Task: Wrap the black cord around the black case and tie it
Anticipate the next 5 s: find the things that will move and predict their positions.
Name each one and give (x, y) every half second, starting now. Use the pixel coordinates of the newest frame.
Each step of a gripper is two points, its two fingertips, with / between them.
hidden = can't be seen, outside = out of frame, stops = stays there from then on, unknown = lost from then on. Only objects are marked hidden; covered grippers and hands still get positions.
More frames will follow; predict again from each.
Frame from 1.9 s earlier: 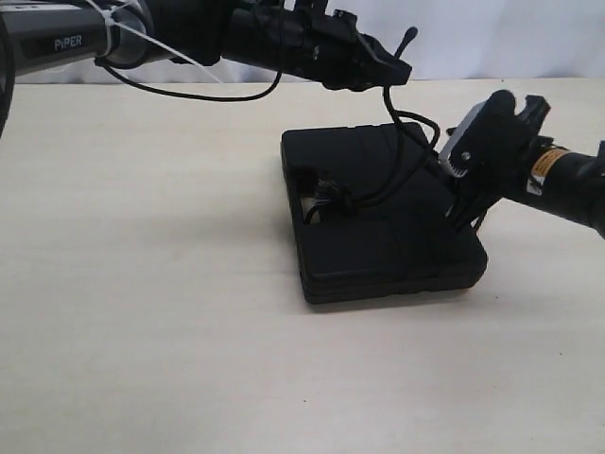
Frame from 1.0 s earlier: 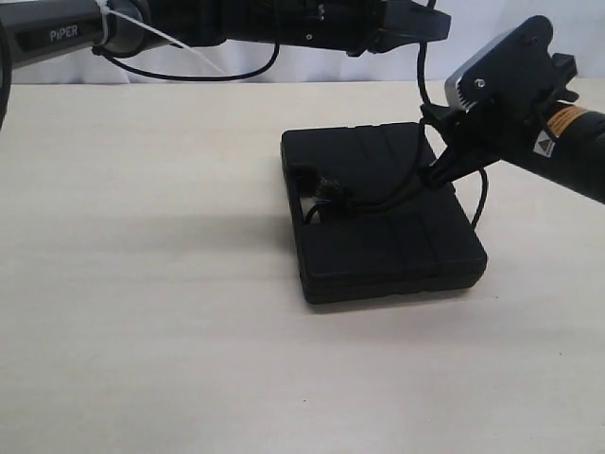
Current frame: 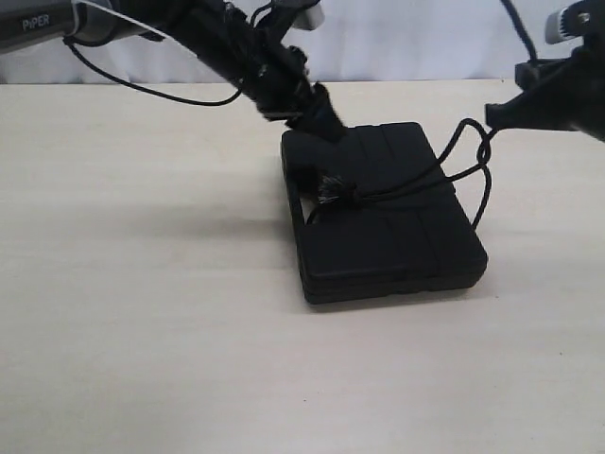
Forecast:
black plastic case: (381, 212) (381, 212) (381, 212) (330, 207) (278, 202) (249, 198) (251, 202) (248, 211) stops
black cord: (433, 175) (444, 172) (444, 172) (409, 185) (373, 198) (353, 205) (354, 211) (355, 221) stops
robot's left gripper: (321, 129)/(341, 141) (271, 202)/(299, 204) (290, 214)/(316, 211) (238, 176)/(253, 173) (170, 206)/(183, 201) (169, 178)/(181, 173) (178, 194)/(191, 190) (175, 193)/(199, 191) (178, 133)/(192, 131) (157, 181)/(158, 181) (82, 148)/(83, 148)
robot's right gripper: (521, 74)/(526, 73) (569, 74)/(574, 74) (569, 74)/(574, 74) outside (586, 161)/(590, 162) outside outside outside outside (562, 188)/(566, 188) (592, 202)/(597, 202)

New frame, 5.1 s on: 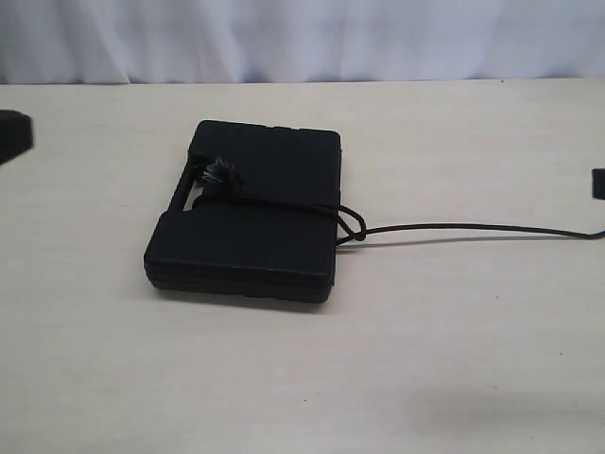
robot's left gripper: (31, 130)/(31, 130) outside outside outside outside outside outside outside outside stops

